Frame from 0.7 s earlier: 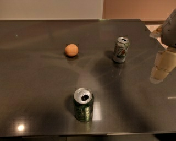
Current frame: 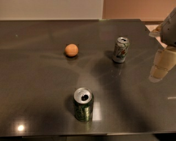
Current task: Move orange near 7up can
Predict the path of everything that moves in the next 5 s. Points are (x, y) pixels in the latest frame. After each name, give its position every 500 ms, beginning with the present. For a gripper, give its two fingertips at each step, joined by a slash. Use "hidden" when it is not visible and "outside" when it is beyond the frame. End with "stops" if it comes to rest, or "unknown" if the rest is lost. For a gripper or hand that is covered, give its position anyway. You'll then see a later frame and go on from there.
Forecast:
robot gripper: (154, 80)/(151, 34) (137, 72)/(134, 30) (120, 63)/(116, 26) (110, 60)/(107, 27) (102, 58)/(101, 27) (97, 58)/(96, 29) (92, 58)/(92, 30) (87, 59)/(88, 32) (83, 60)/(84, 34) (78, 59)/(79, 35) (73, 59)/(75, 36)

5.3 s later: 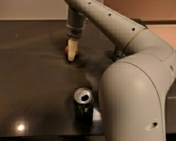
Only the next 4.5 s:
orange: (71, 50) (71, 50) (73, 50) (80, 48) (91, 47) (100, 46) (108, 46) (109, 47) stops
robot gripper: (71, 59)/(72, 37) (70, 57)/(72, 44) (71, 56)/(73, 47) (79, 54)/(81, 45) (90, 53)/(91, 43) (99, 52)/(100, 42) (106, 52)/(107, 42) (107, 52)/(108, 43) (106, 53)/(108, 44) (106, 54)/(108, 38)

